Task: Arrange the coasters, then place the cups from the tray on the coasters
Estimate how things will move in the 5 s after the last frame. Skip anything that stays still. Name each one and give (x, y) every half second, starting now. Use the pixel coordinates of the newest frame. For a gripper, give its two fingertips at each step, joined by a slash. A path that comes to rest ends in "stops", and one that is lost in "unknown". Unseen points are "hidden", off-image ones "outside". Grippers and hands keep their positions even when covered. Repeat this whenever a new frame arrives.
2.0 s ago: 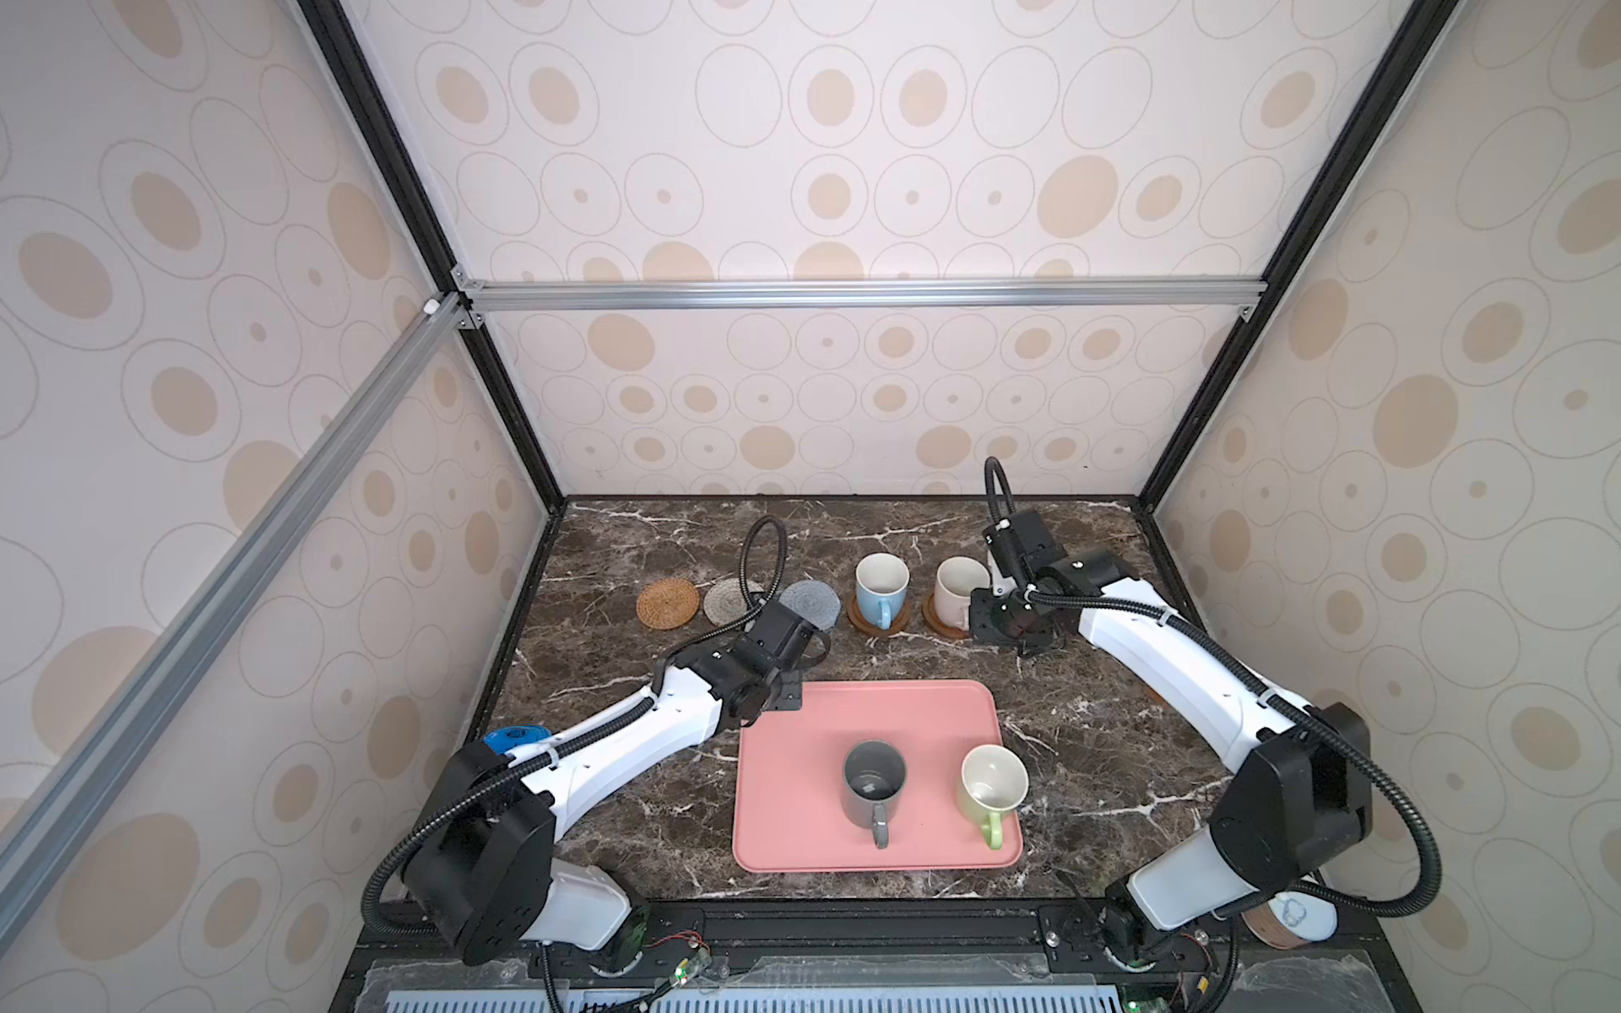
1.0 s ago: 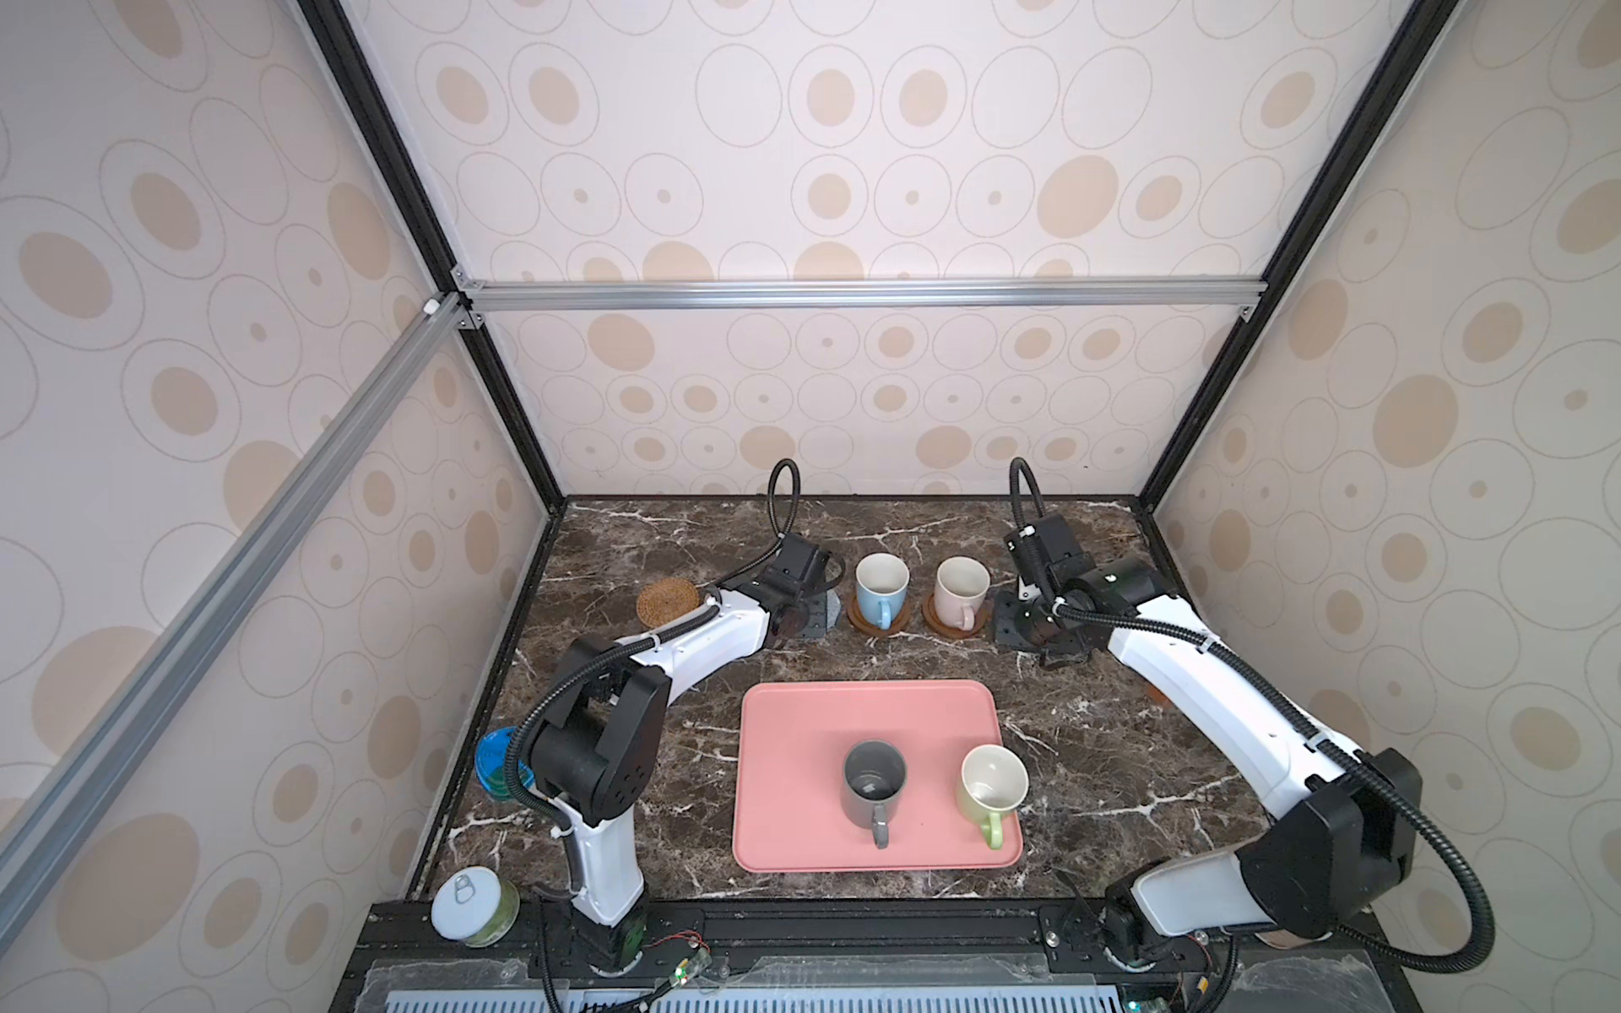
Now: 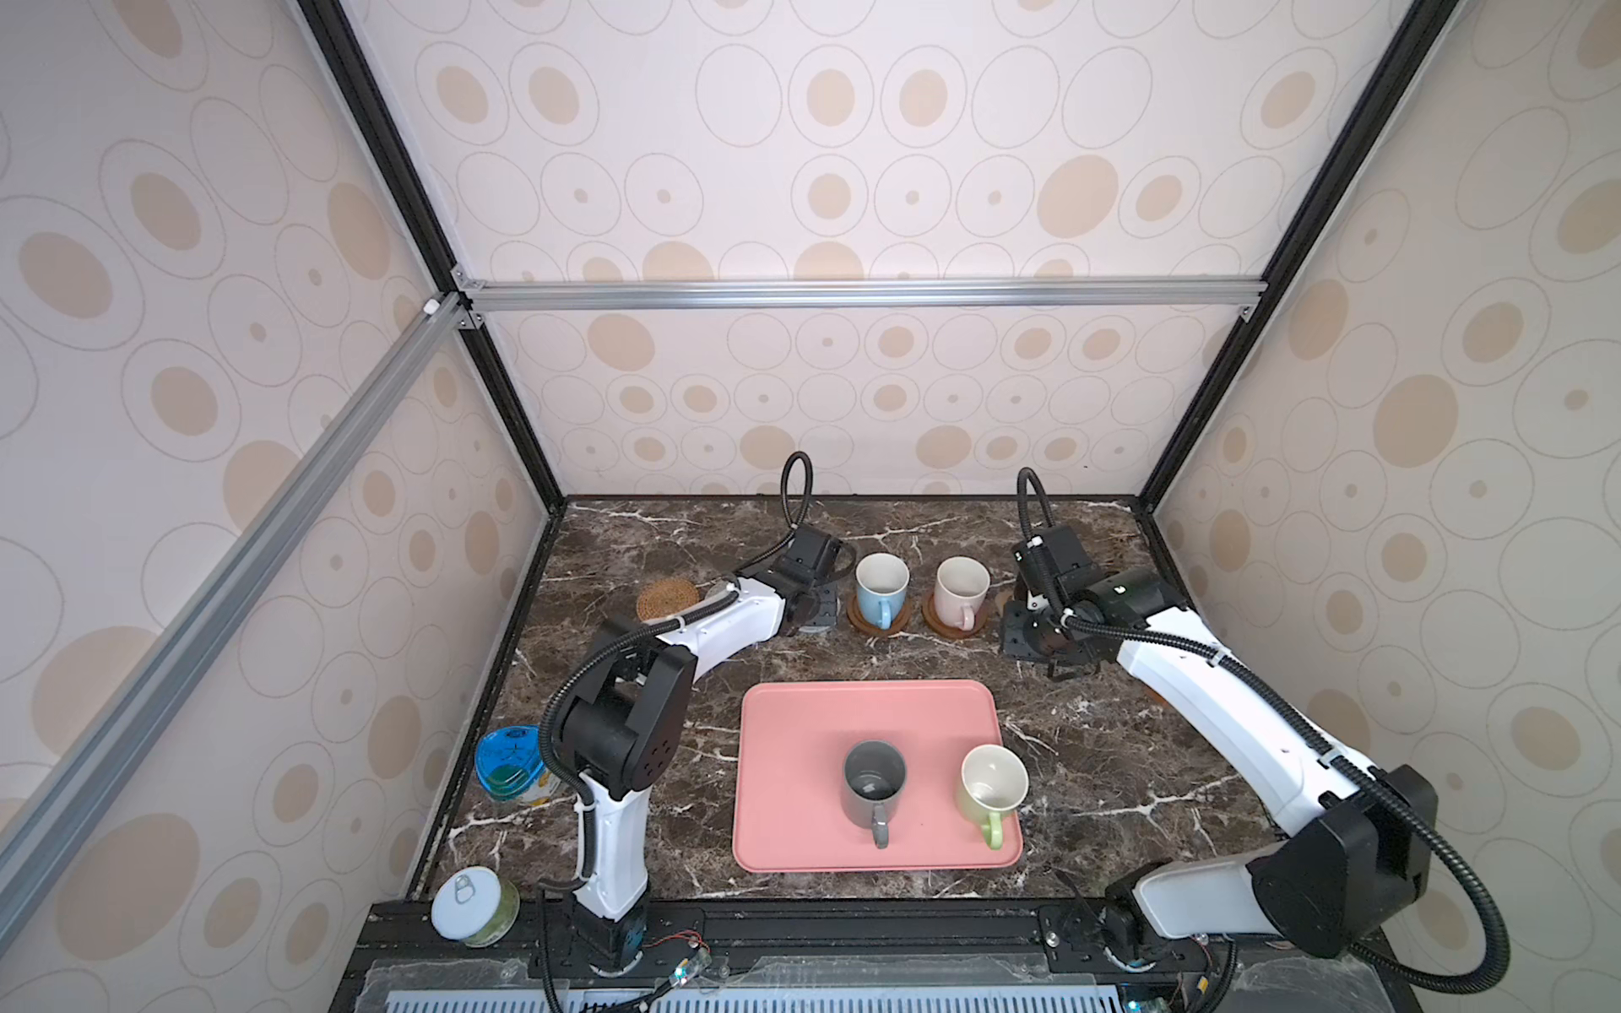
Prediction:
left gripper: (808, 608)/(821, 610) (806, 612)/(819, 615) (805, 615)/(818, 618) (802, 615)/(818, 620) (799, 615)/(819, 620) (793, 613)/(823, 620) (792, 614)/(822, 621) (785, 618)/(817, 625) (779, 622)/(812, 629) (795, 661)/(826, 670) (833, 739)/(864, 742)

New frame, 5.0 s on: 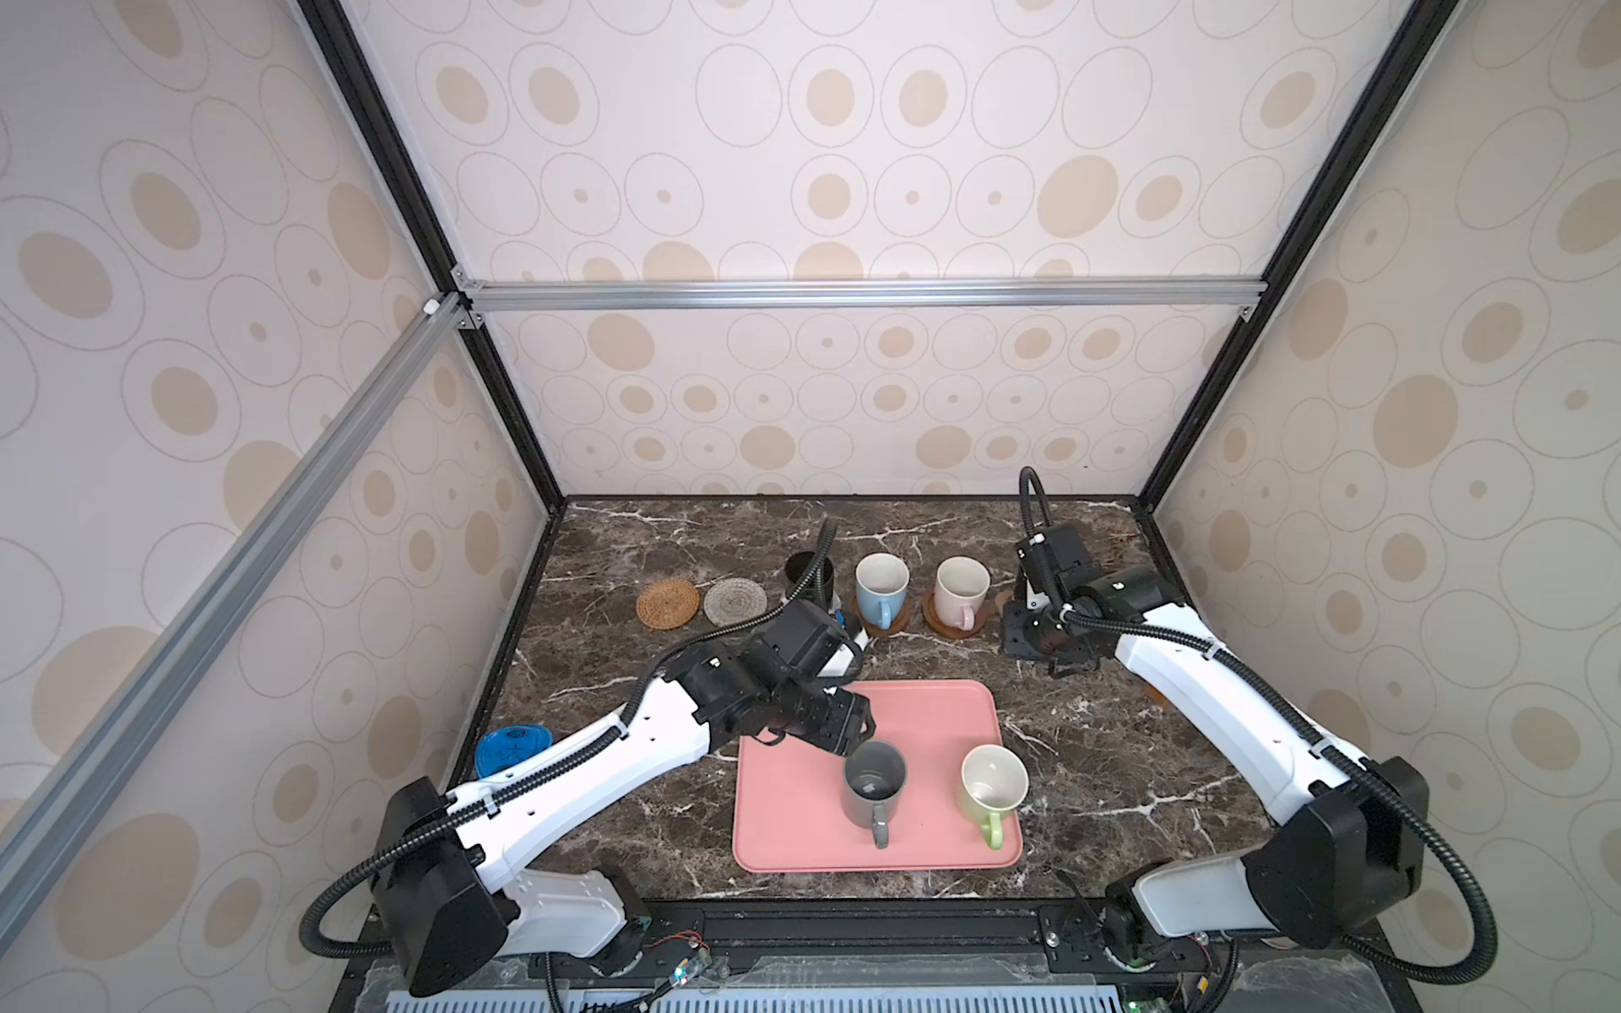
left gripper: (833, 739)/(864, 742) (854, 786)/(884, 780) (859, 809)/(889, 803) (860, 815)/(889, 811) (863, 813)/(889, 813) (859, 808)/(872, 811) (849, 803)/(862, 806) (846, 790)/(859, 793) (846, 779)/(859, 782) (844, 772)/(856, 775) (831, 769)/(844, 772)

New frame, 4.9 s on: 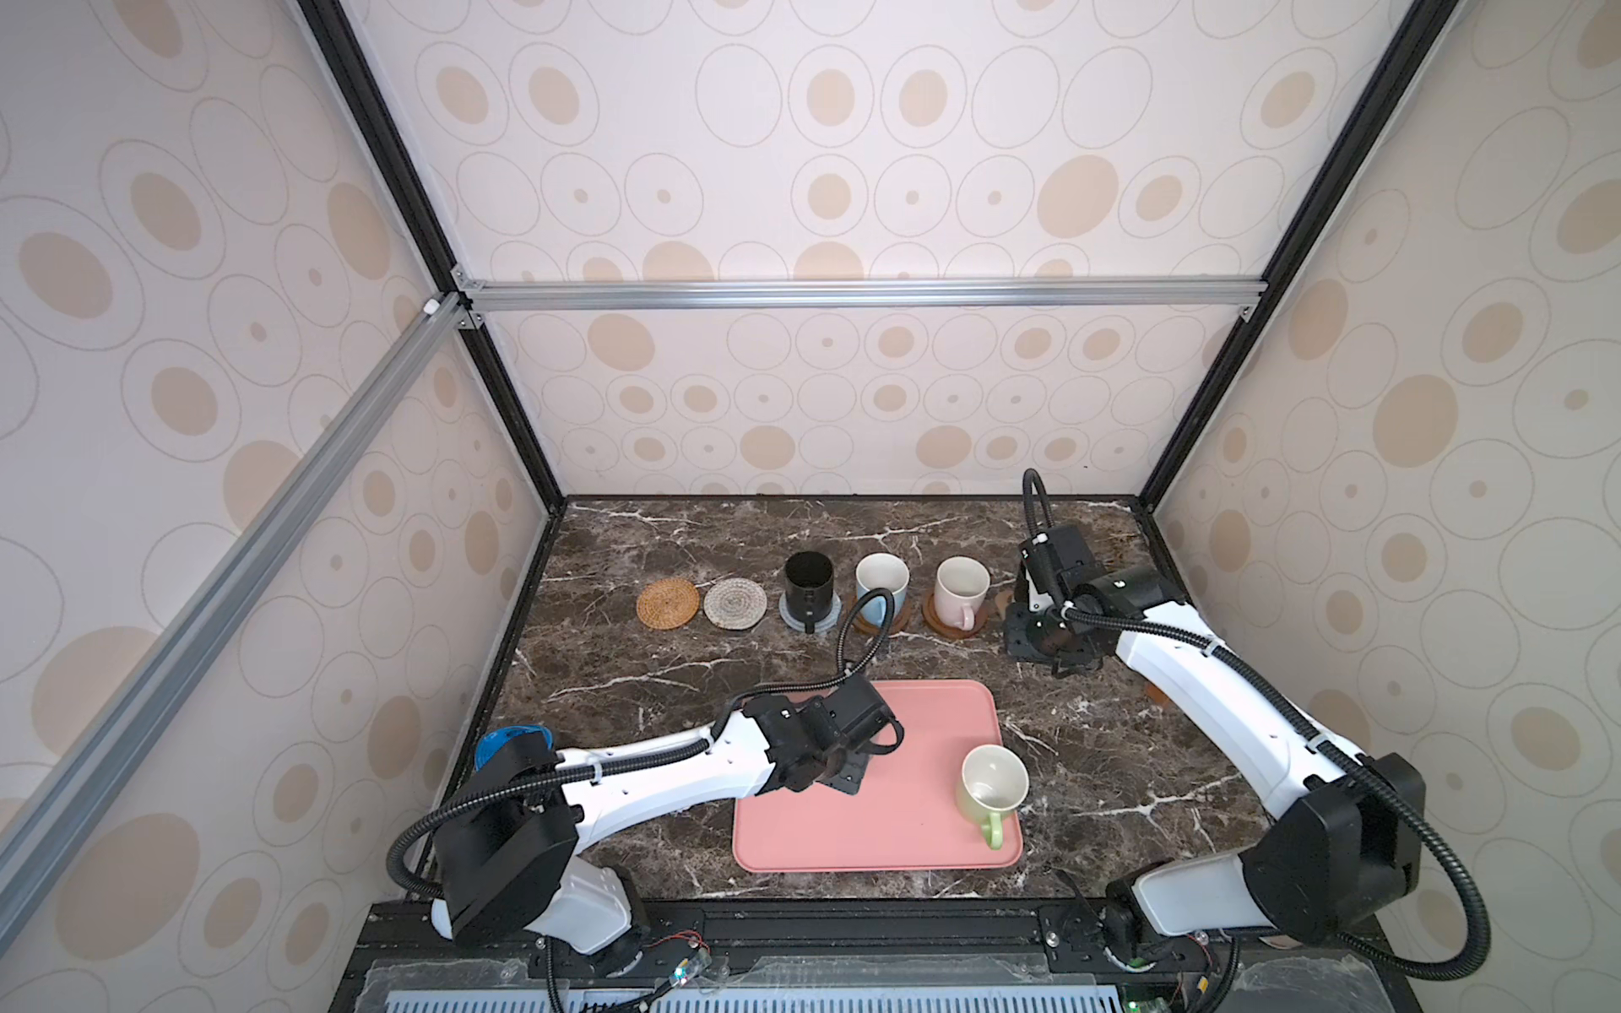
gray mug: hidden hidden hidden hidden (750, 656) (737, 623) (729, 596) (727, 582) stops
left gripper: (838, 772)/(851, 775) (803, 757)/(816, 762) (780, 742)/(793, 747) (760, 724)/(773, 729) (747, 702)/(760, 707) (734, 669)/(747, 671) (728, 637)/(741, 639) (727, 617)/(739, 619) stops

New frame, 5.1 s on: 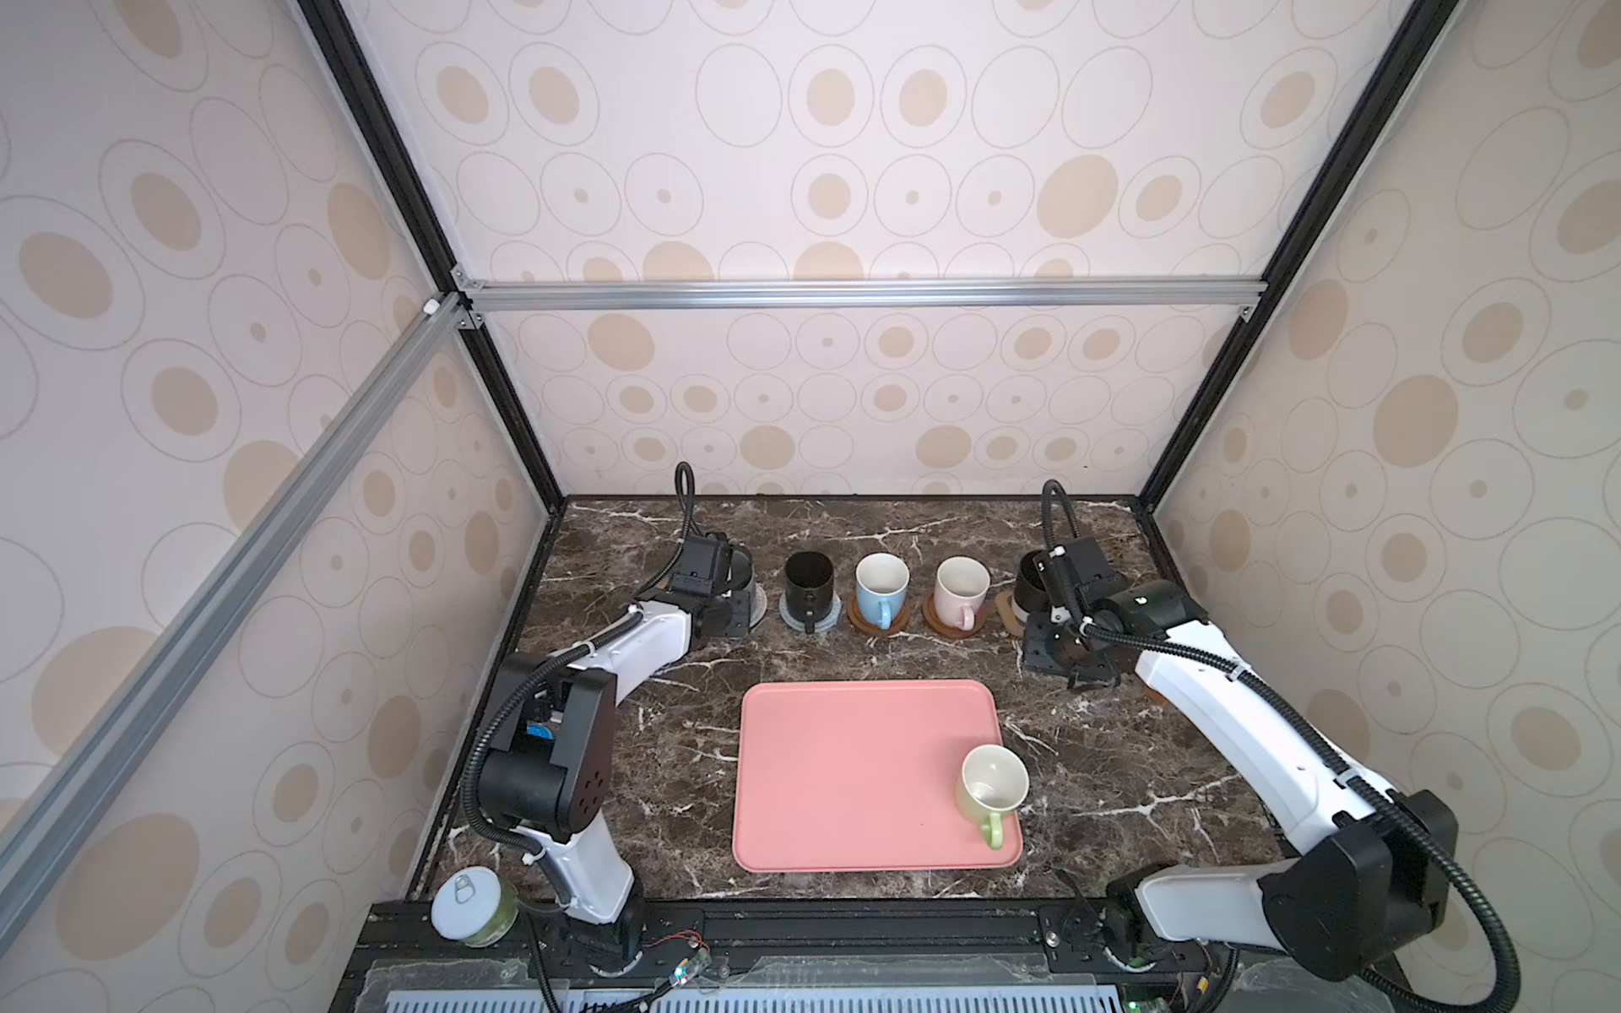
left gripper: (727, 610)/(740, 613) (727, 610)/(740, 613) (720, 607)/(745, 610) (715, 602)/(745, 607) (710, 596)/(741, 601) (711, 603)/(743, 608) (738, 625)/(770, 632) (781, 654)/(811, 664) (863, 716)/(894, 714) (949, 792)/(980, 781) (985, 834)/(1016, 820)

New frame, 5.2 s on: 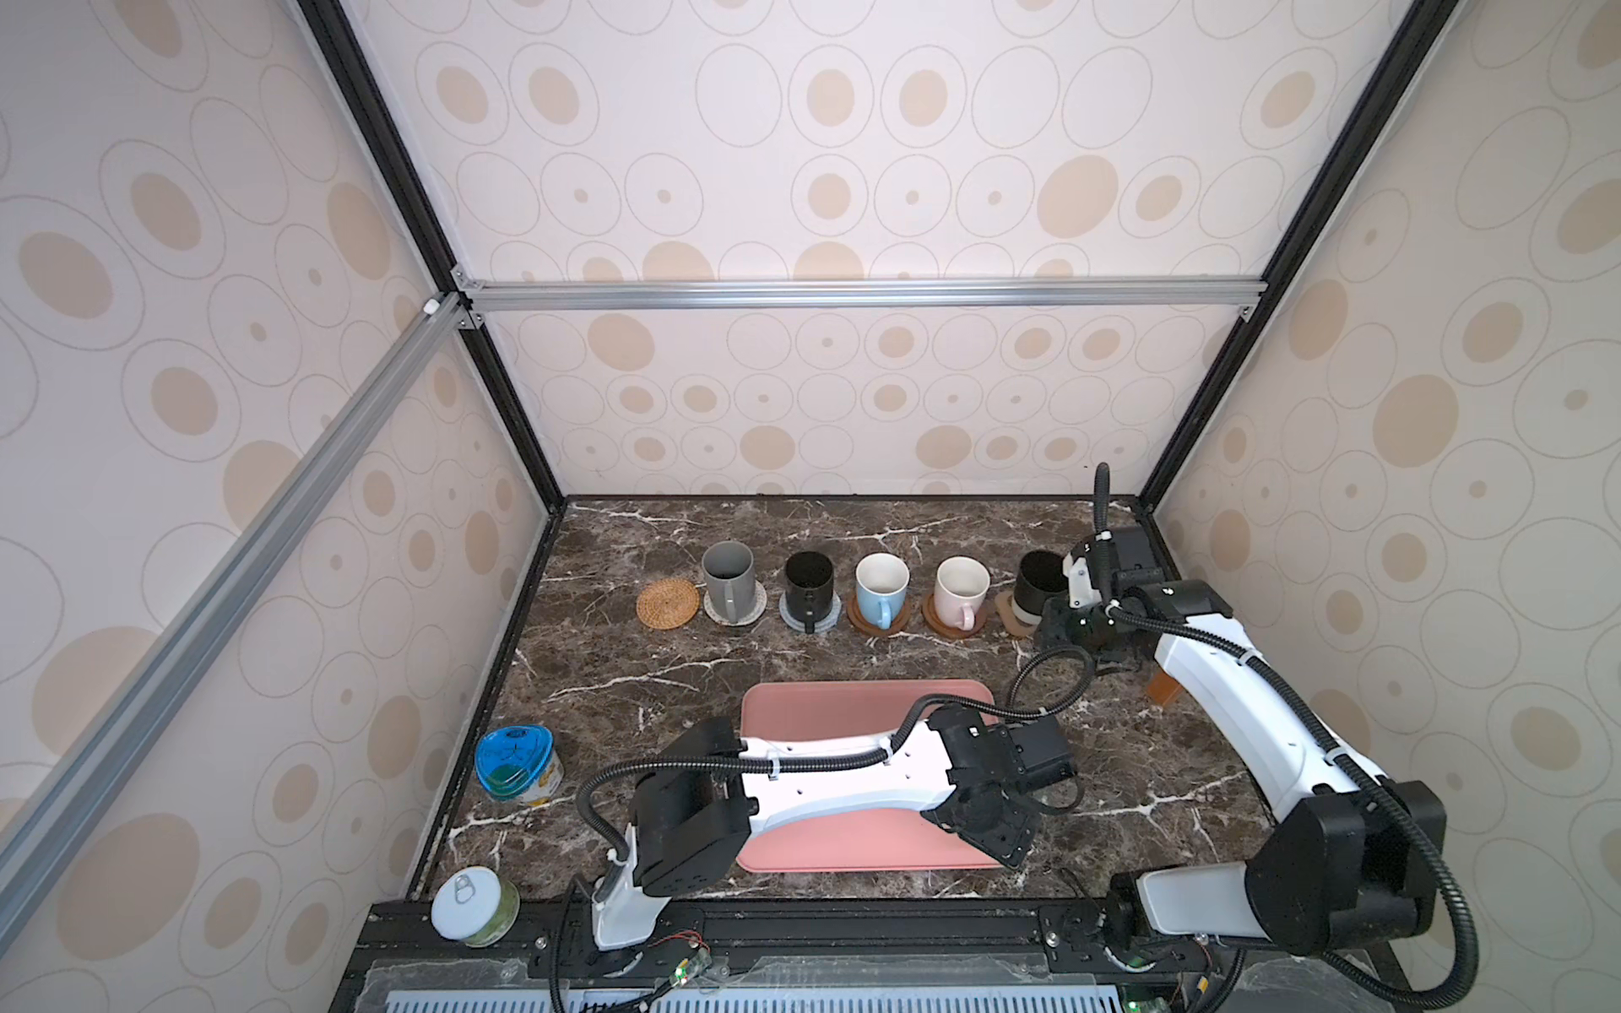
light green mug: hidden hidden hidden hidden hidden hidden hidden hidden hidden (816, 702) (784, 681)
left gripper: (990, 843)/(1021, 828) (995, 833)/(1019, 824) (985, 829)/(1004, 823) (973, 827)/(987, 823) (956, 820)/(969, 819) (936, 811)/(949, 811) (917, 801)/(930, 803) (888, 787)/(900, 791) (851, 770)/(864, 774) (815, 753)/(828, 758) (779, 728)/(792, 733)
right gripper: (1046, 638)/(1074, 636) (1048, 642)/(1076, 640) (1052, 649)/(1080, 646) (1057, 656)/(1085, 653) (1060, 660)/(1088, 658) stops

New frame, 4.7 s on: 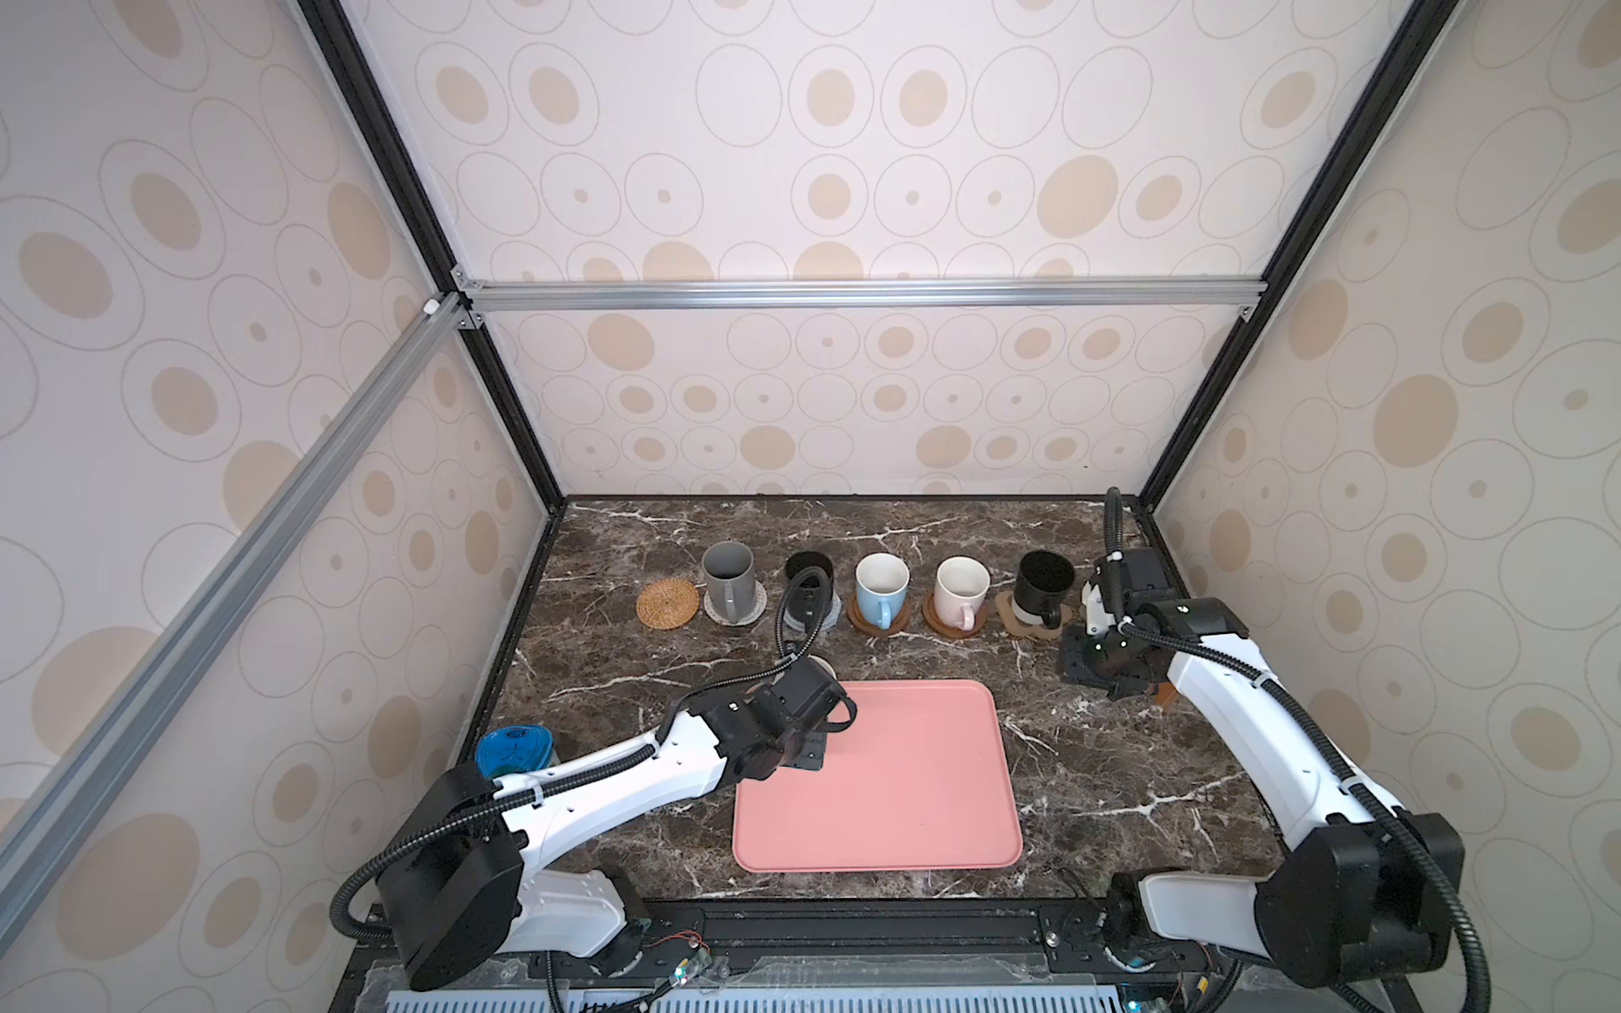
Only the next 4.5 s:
light green mug: (808, 696) (767, 671) (740, 656) (710, 640) (682, 621) (675, 599) (668, 577) stops
left gripper: (800, 745)/(813, 750) (765, 717)/(778, 722) (740, 702)/(752, 707) (713, 683)/(726, 688) (687, 666)/(699, 668) (676, 639)/(689, 642) (666, 613)/(678, 616) (661, 607)/(674, 610) stops

